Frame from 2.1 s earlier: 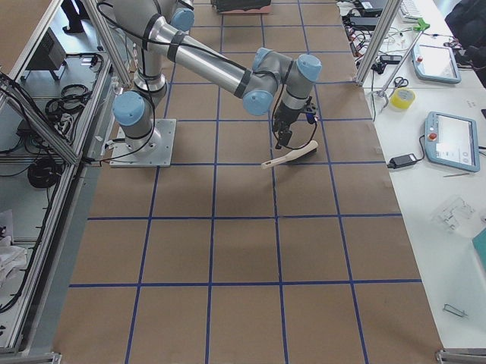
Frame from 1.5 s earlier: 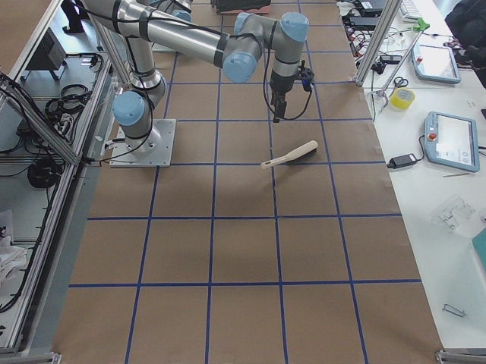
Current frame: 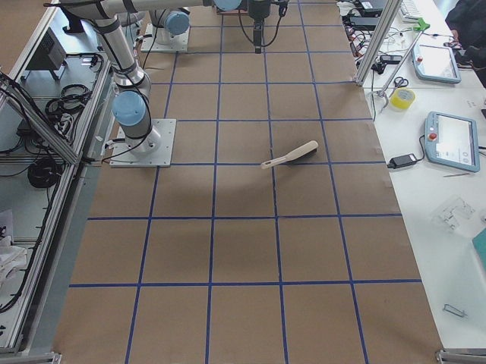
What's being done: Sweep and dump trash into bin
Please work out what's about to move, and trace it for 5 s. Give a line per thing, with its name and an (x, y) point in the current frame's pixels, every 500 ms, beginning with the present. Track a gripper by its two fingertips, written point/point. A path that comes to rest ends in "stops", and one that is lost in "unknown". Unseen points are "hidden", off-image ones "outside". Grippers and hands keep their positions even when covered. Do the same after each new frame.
beige dustpan: hidden hidden hidden hidden hidden hidden hidden hidden hidden (287, 8) (289, 20)
robot's left gripper: outside outside outside outside outside outside outside outside outside outside (293, 6)/(298, 7)

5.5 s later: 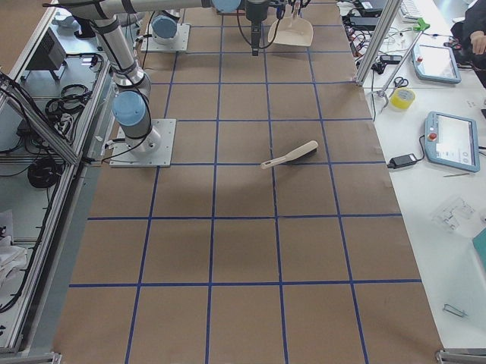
beige dustpan: (291, 31) (290, 35) (290, 39) (289, 42) stops
robot's left gripper: (293, 15)/(298, 16) (293, 20)/(299, 21) (293, 25)/(298, 26) (291, 26)/(296, 27) (292, 26)/(297, 27) (290, 21)/(305, 24) (291, 0)/(306, 4) outside outside outside outside

